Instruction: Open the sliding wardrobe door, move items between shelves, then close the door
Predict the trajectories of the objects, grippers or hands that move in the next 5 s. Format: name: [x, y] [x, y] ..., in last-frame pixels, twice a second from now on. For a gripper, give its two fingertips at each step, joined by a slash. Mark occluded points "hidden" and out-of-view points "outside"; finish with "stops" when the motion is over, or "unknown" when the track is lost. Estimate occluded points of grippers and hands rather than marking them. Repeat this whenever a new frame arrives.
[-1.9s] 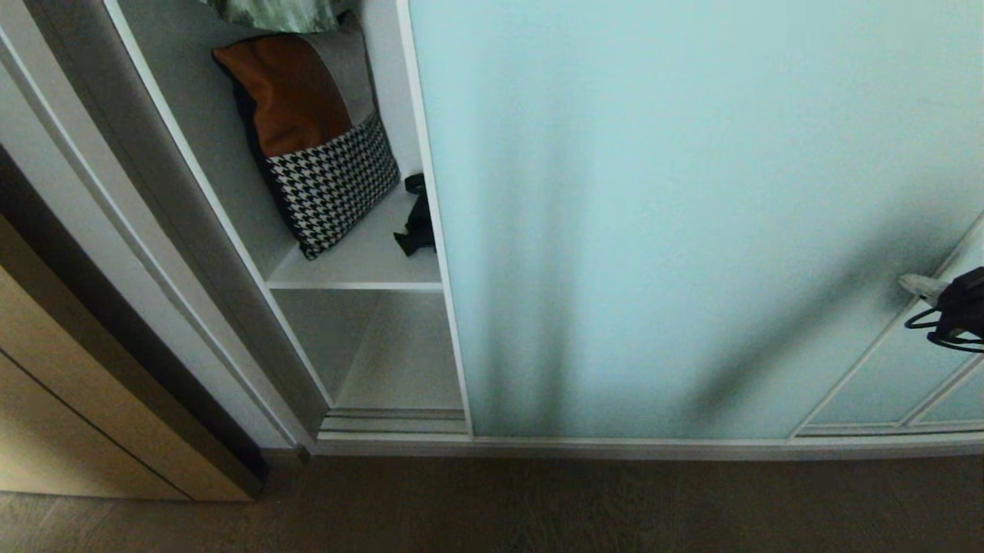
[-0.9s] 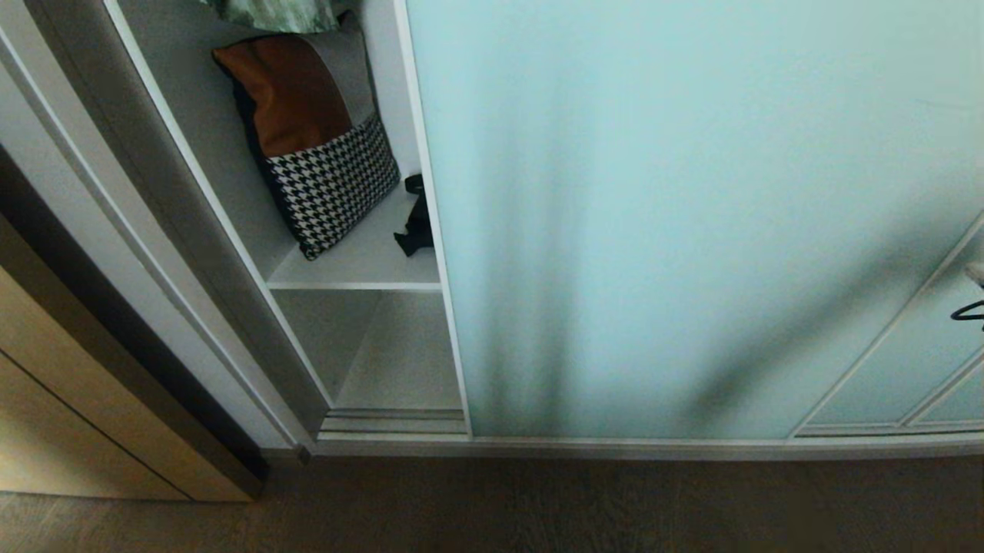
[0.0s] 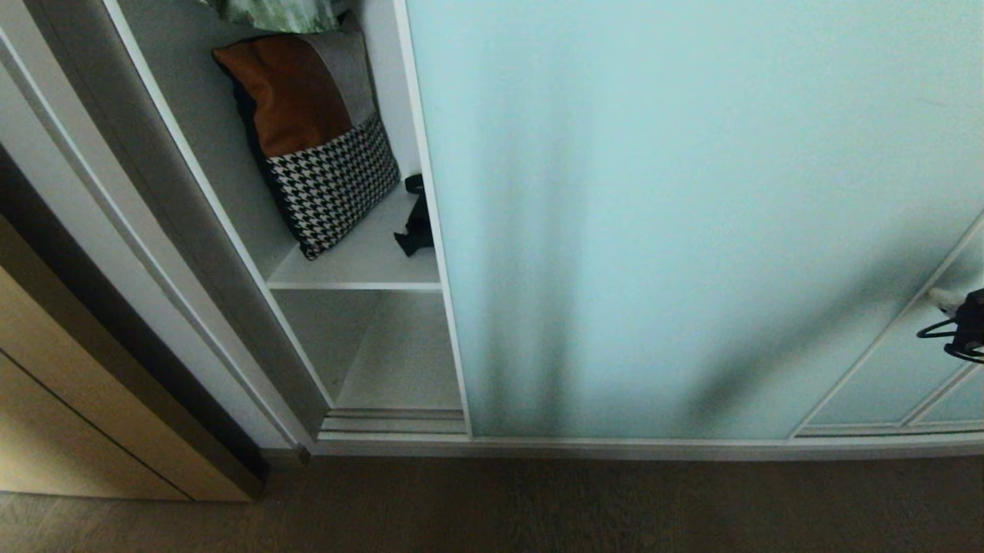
light blue sliding wardrobe door: [710, 200] [709, 200] [696, 200] [652, 197] [609, 194] [563, 192] [526, 192] [498, 192] [482, 192] stops
robot's right gripper: [903, 287]/[903, 288] [895, 290]/[895, 291] [876, 289]/[876, 290] [850, 285]/[850, 286] [823, 284]/[823, 285] [780, 285]/[780, 286] [767, 288]/[767, 289] [744, 288]/[744, 289] [748, 283]/[748, 284] [755, 279]/[755, 280] [816, 204]/[815, 205]

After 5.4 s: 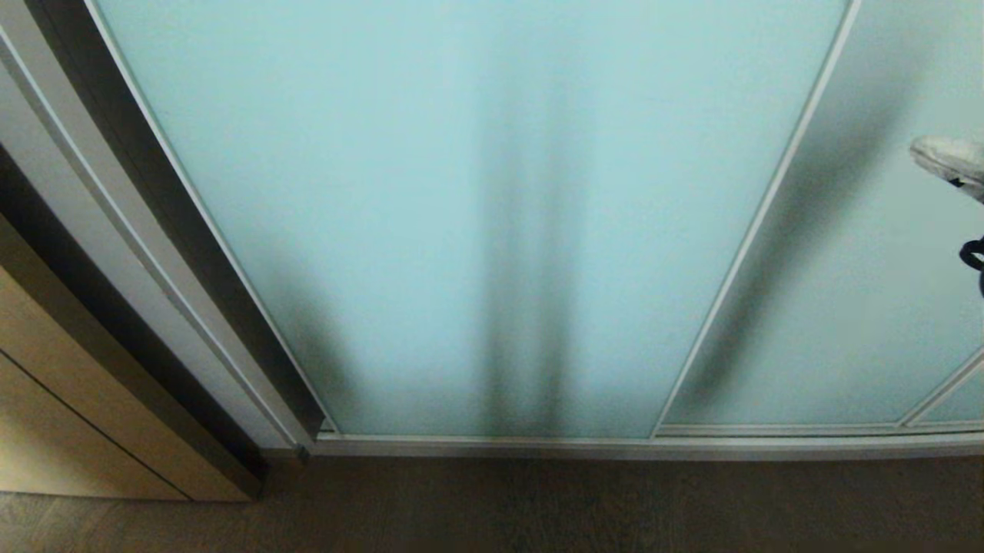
robot's right gripper: [902, 136]/[901, 138] outside outside outside outside outside stops

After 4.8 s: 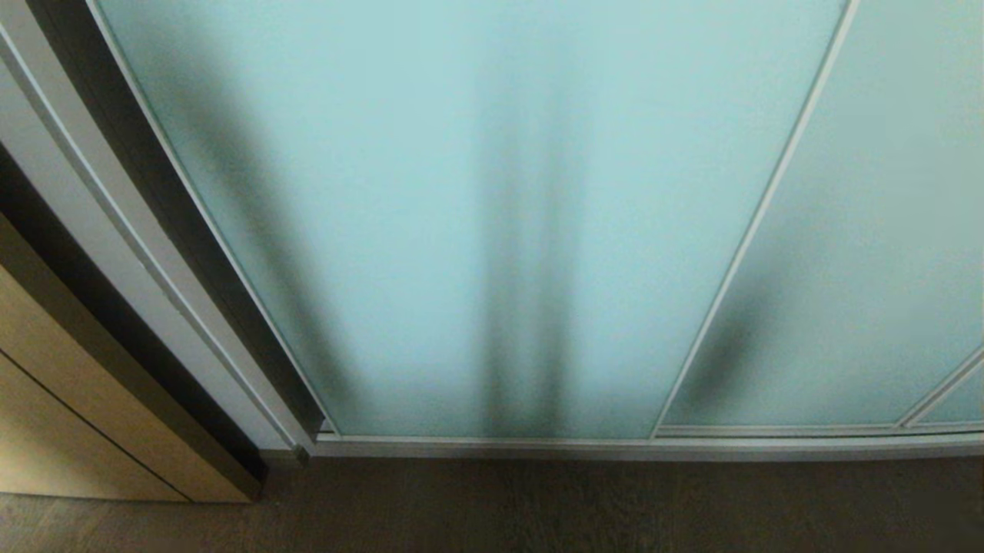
light blue sliding wardrobe door: [478, 192] [478, 192] [478, 192] [478, 192] [478, 192] [478, 192] [488, 192] [532, 192] [633, 196] [736, 205] [809, 220]
robot's left gripper: outside outside [13, 53]/[14, 53] [35, 57]/[36, 57] [76, 76]/[77, 76] [116, 97]/[118, 97] [141, 104]/[142, 103] [195, 105]/[196, 105] [291, 110]/[292, 110] [206, 85]/[208, 85] [62, 227]/[64, 227]

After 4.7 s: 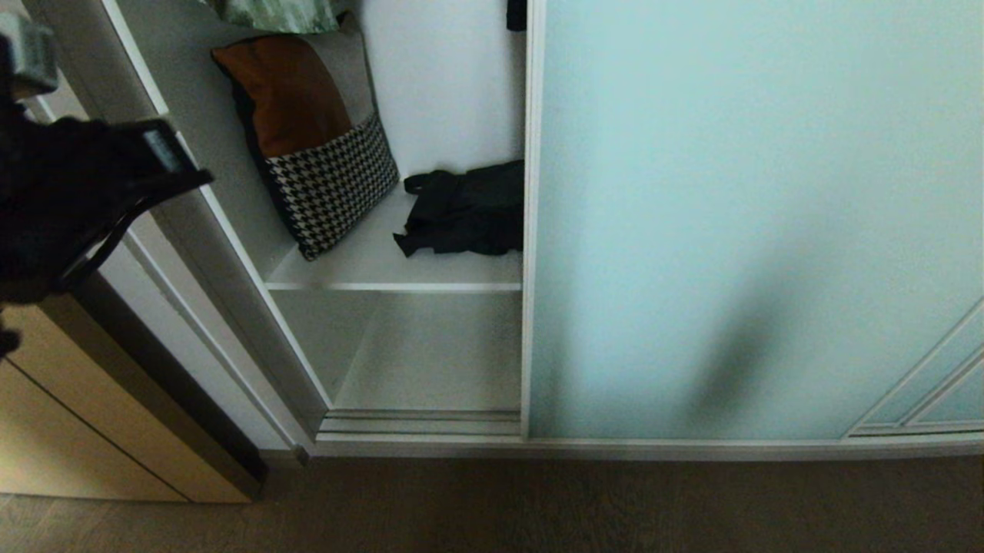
light blue sliding wardrobe door: [776, 210] [838, 228] [881, 259] [908, 289] [921, 311] [929, 325] stops
robot's left gripper: [146, 117]/[148, 117] outside outside outside stops

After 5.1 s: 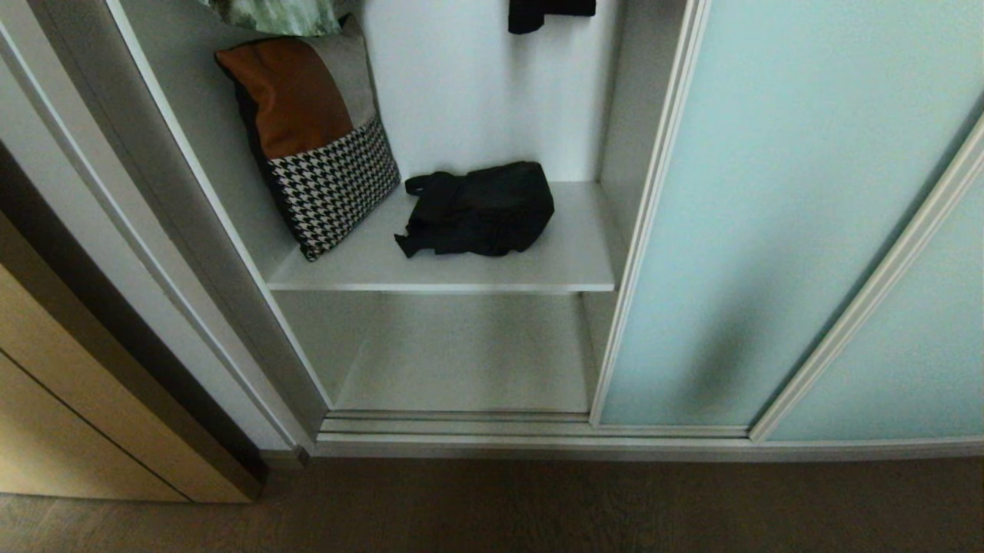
light blue sliding wardrobe door: [933, 332] [933, 332] [933, 332] [933, 332] [933, 332] [934, 334] [941, 372] [949, 416] stops
black fabric bag: [478, 210] [478, 210] [478, 210] [478, 210] [478, 210] [478, 211] [478, 223] [480, 238] stops

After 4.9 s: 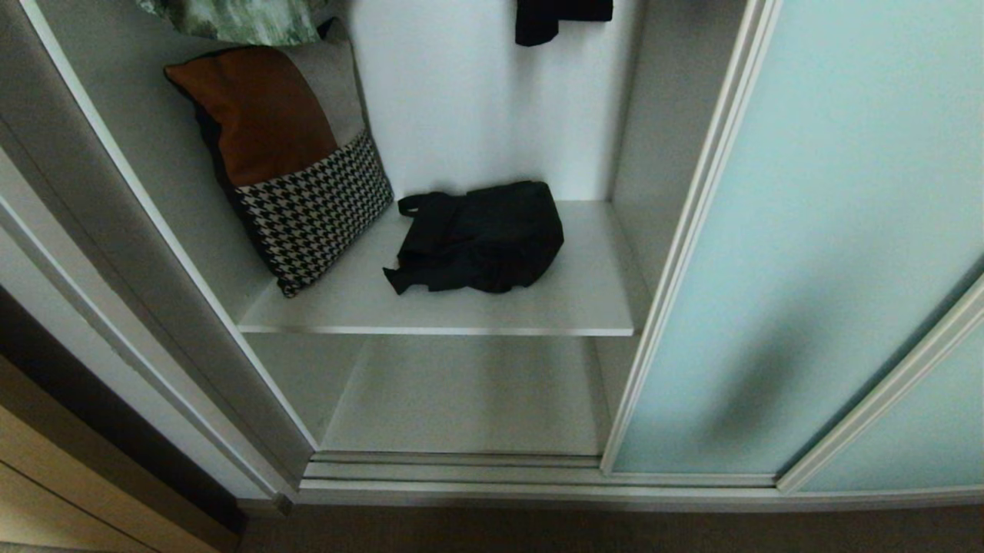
robot's left gripper: outside [171, 161]/[173, 161] [295, 187]/[296, 187] [358, 210]/[359, 210] [403, 233]/[404, 232] [397, 253]/[425, 248] [385, 245]/[429, 242] [385, 259]/[432, 261] [389, 267]/[435, 270] [405, 273]/[428, 275] [404, 243]/[411, 242]

